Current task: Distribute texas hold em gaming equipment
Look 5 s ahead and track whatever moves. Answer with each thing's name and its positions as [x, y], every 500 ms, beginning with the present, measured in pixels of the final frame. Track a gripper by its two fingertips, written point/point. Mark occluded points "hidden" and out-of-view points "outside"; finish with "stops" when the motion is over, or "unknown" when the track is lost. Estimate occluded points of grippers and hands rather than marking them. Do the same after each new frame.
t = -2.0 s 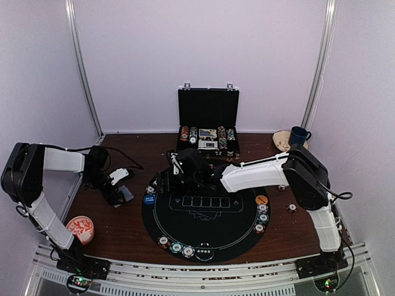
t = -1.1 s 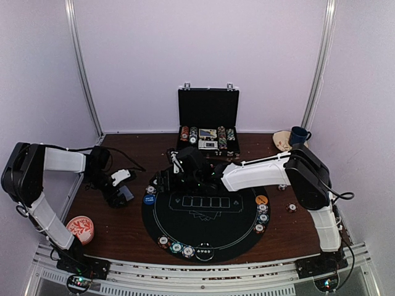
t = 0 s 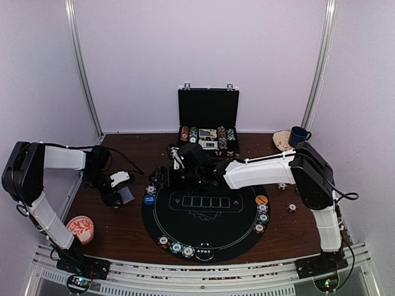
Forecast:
robot's right gripper: [150, 178]/[168, 178] [150, 180]/[169, 179] [151, 180]/[169, 180] [148, 177]/[167, 177] [146, 179]/[164, 179] [139, 190]/[156, 191] [134, 192]/[150, 195] [129, 193]/[144, 197] [127, 194]/[139, 199] [126, 197]/[133, 201] [125, 202]/[128, 204]

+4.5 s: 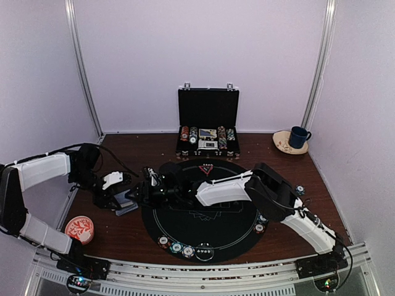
robot's left gripper: [119, 197]/[120, 208] [119, 199]/[120, 209] [119, 197]/[120, 217] [119, 196]/[120, 217] [123, 190]/[124, 212] [128, 187]/[128, 210] [129, 188]/[129, 211] [130, 190]/[130, 212] [131, 194]/[130, 210] [130, 192]/[130, 210] [129, 191]/[130, 214]
robot's right gripper: [126, 196]/[134, 201] [124, 202]/[128, 204] [126, 204]/[127, 206] [129, 207]/[131, 208] [126, 198]/[127, 199] [129, 199]/[130, 201] [130, 199]/[131, 200] [131, 198]/[132, 200] [131, 198]/[132, 199] [131, 197]/[132, 198] [129, 195]/[130, 196]

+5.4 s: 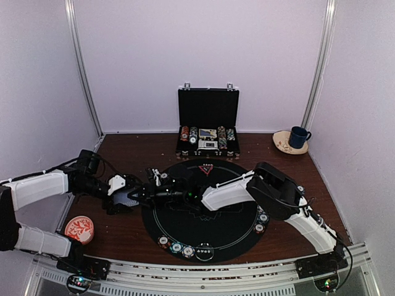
robot's left gripper: [132, 189]/[132, 210] [134, 189]/[134, 205] [134, 192]/[135, 207] [134, 192]/[135, 207] [133, 196]/[134, 211] [134, 195]/[135, 209] [132, 197]/[134, 211] stops
robot's right gripper: [130, 196]/[131, 197] [133, 196]/[134, 197] [135, 197]/[137, 200] [133, 196]/[136, 200] [135, 200]/[138, 202] [137, 198]/[140, 200] [139, 193]/[142, 195] [137, 190]/[140, 192] [136, 190]/[141, 192] [137, 192]/[142, 194] [137, 199]/[140, 200]

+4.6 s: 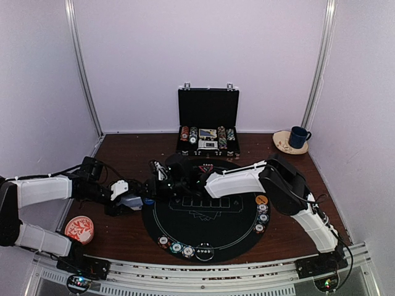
single blue-backed playing card: [131, 200] [132, 200] [134, 200] [142, 198] [156, 198] [157, 204] [154, 212] [154, 212] stops
robot's right gripper: [136, 193]/[141, 195] [138, 199]/[140, 200] [140, 199]/[140, 199] [150, 195]/[150, 195] [164, 195]/[164, 195] [168, 202]/[168, 202] [162, 211]/[162, 211] [163, 211]/[163, 211] [161, 210]/[161, 210] [157, 207]/[163, 209] [161, 199]/[173, 202]

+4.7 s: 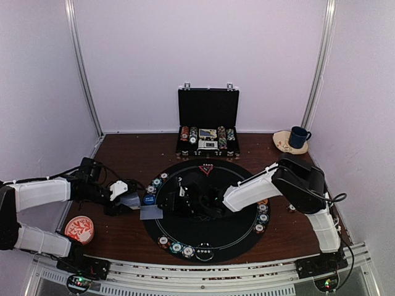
deck of blue-backed playing cards: [128, 201] [128, 201] [128, 201] [128, 201] [128, 202] [128, 203] [128, 203] [128, 203] [128, 203] [128, 206] [128, 209]
robot's left gripper: [131, 198]/[132, 210] [131, 197]/[132, 210] [131, 198]/[133, 211] [131, 198]/[133, 211] [131, 199]/[132, 212] [131, 199]/[132, 212] [131, 199]/[132, 212] [131, 199]/[132, 212] [131, 199]/[132, 212] [130, 194]/[132, 217] [130, 199]/[131, 222]
robot's right gripper: [159, 205]/[168, 208] [155, 196]/[166, 198] [138, 196]/[148, 198] [132, 197]/[142, 199] [131, 201]/[141, 203] [134, 202]/[144, 203] [133, 202]/[143, 207] [130, 203]/[139, 209] [130, 203]/[135, 208] [131, 204]/[133, 206] [134, 208]/[135, 209]

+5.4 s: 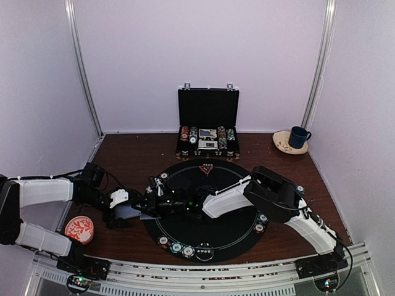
deck of blue-backed playing cards: [127, 210] [128, 210] [128, 209] [128, 209] [150, 197] [185, 178] [218, 189] [226, 203] [226, 206] [225, 206] [223, 204]
robot's left gripper: [130, 203]/[131, 225] [130, 206]/[130, 221] [130, 205]/[130, 219] [129, 205]/[130, 219] [129, 197]/[130, 220] [124, 189]/[128, 213] [123, 187]/[128, 209] [123, 186]/[128, 208] [123, 186]/[128, 208] [123, 187]/[128, 208] [122, 178]/[128, 201]
robot's right gripper: [133, 206]/[135, 207] [134, 207]/[136, 208] [131, 205]/[135, 208] [128, 205]/[131, 207] [136, 207]/[138, 208] [178, 173]/[180, 174] [219, 183]/[222, 183] [223, 202]/[226, 200] [222, 204]/[225, 202] [223, 207]/[226, 205] [212, 195]/[215, 194]

